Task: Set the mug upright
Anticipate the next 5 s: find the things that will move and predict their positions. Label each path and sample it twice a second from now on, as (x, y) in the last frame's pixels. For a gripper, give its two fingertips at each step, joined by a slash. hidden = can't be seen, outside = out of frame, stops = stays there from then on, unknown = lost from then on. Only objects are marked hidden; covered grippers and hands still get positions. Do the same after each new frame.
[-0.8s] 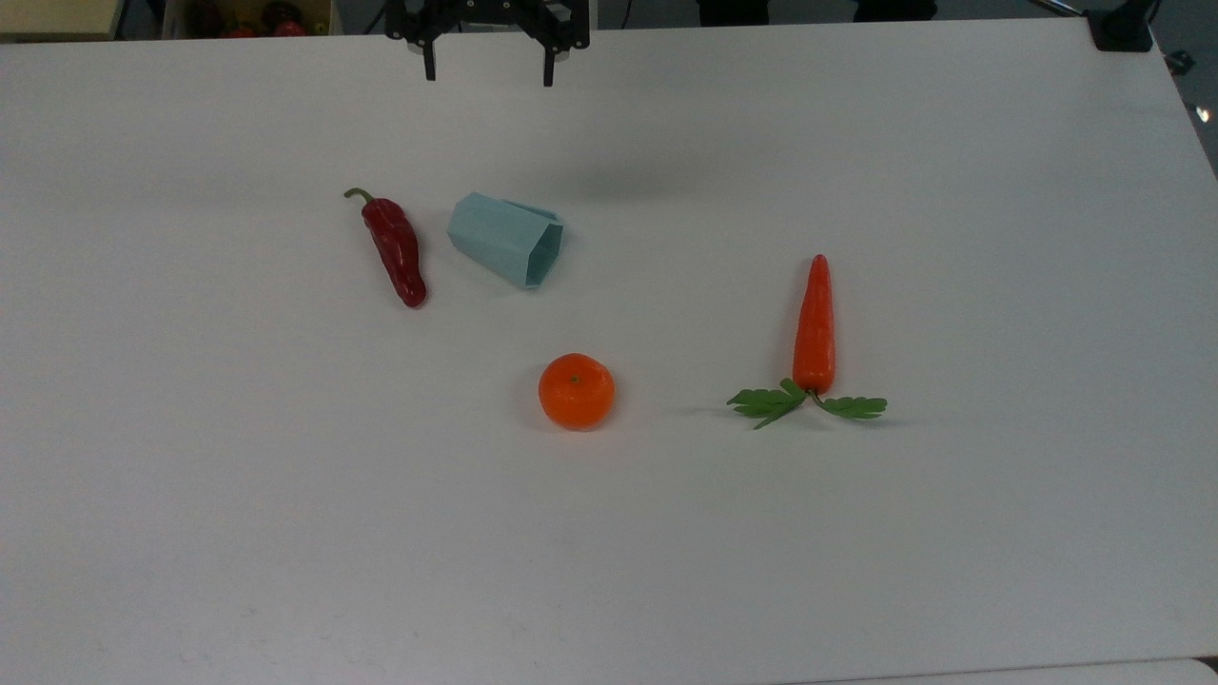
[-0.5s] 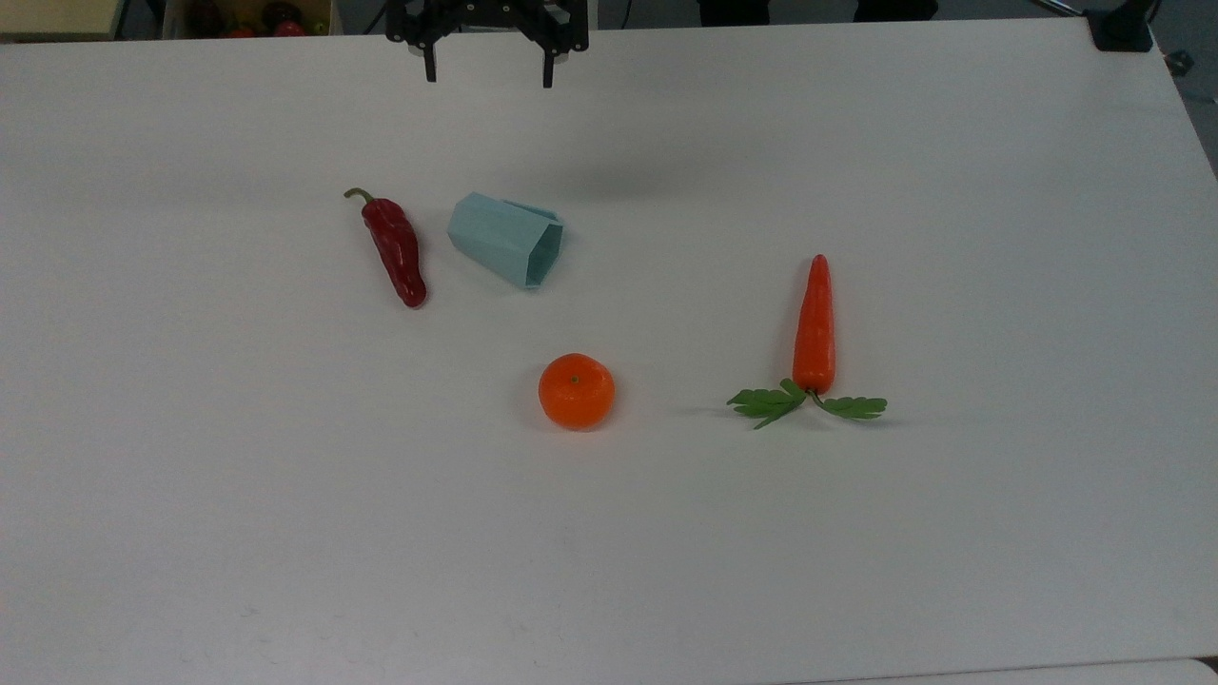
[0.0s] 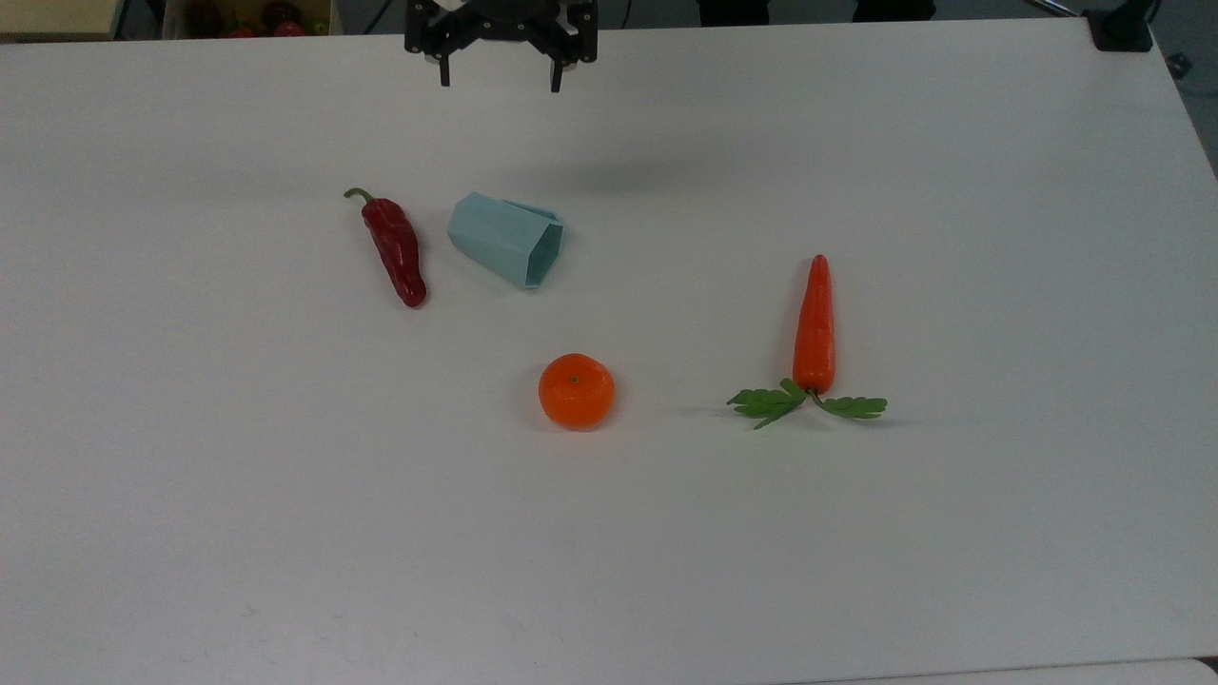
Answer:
teal hexagonal mug: (506, 240) (506, 240) (506, 240) (505, 240) (506, 224) (513, 200) (566, 220) (619, 242) (607, 249) stops
gripper: (449, 80)/(548, 86) (485, 134)/(568, 164) (509, 184)/(573, 231) (489, 208)/(540, 248) (485, 208)/(516, 228) (475, 182)/(481, 185) (521, 212)/(528, 214) (585, 258)/(591, 256) (570, 271)/(588, 264) (524, 239)/(608, 221) (426, 112)/(527, 117)

